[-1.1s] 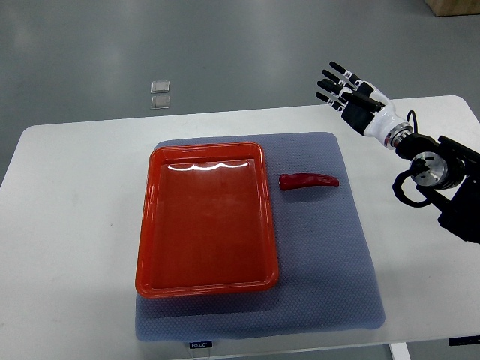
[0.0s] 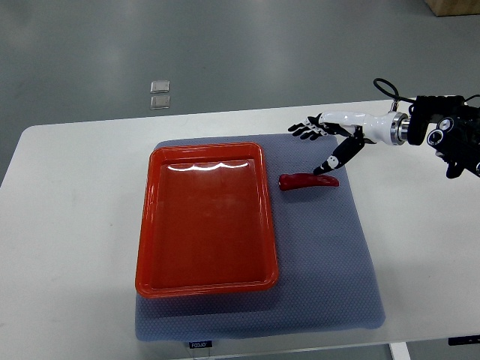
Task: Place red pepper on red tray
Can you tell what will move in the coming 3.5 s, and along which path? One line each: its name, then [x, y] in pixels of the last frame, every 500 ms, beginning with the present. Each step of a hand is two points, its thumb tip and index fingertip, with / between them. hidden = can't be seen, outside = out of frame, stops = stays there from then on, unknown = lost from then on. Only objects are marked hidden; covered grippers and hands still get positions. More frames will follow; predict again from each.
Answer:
red pepper: [308, 181] [308, 181] [306, 180] [264, 197] [222, 214] [207, 221] [209, 220] [211, 220]
white and black robot hand: [314, 173]/[293, 135] [309, 199]/[283, 161] [304, 188]/[289, 176] [265, 205]/[247, 196] [226, 221]/[206, 216] [220, 199]/[203, 184] [237, 153]/[225, 116] [251, 115]/[244, 62]

